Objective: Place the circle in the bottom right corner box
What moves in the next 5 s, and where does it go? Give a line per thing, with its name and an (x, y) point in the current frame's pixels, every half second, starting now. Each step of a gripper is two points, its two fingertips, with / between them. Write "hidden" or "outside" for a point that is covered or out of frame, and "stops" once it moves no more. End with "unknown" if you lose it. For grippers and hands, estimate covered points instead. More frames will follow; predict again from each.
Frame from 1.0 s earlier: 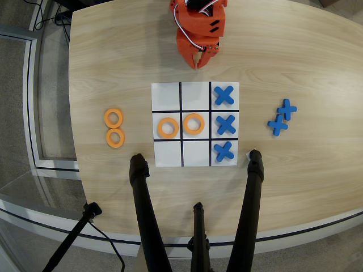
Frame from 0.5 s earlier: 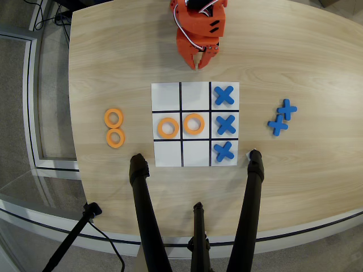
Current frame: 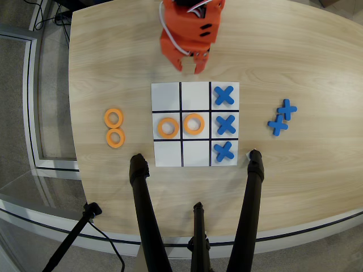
orange ring: (113, 118) (113, 118) hidden hidden hidden hidden hidden hidden hidden (165, 98) hidden
gripper: (183, 71)/(194, 73) (131, 122)/(151, 133) (117, 123)/(133, 134) (115, 120)/(130, 130) (117, 118)/(131, 128) (117, 113)/(131, 123) (125, 90)/(136, 98) (129, 92)/(130, 94) (164, 96)/(166, 97) (175, 99)/(177, 100) (174, 95)/(177, 96)

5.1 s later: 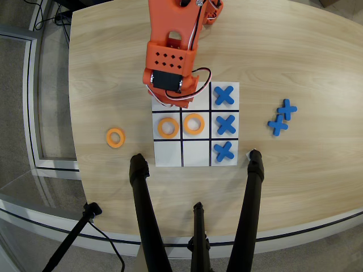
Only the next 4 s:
gripper: (174, 95)/(176, 96) (172, 97)/(174, 98) (173, 95)/(175, 96) (172, 98)/(176, 99) (176, 103)/(183, 104) (194, 73)/(196, 73) (157, 52)/(157, 52) (141, 13)/(141, 13) (141, 13)/(141, 14)

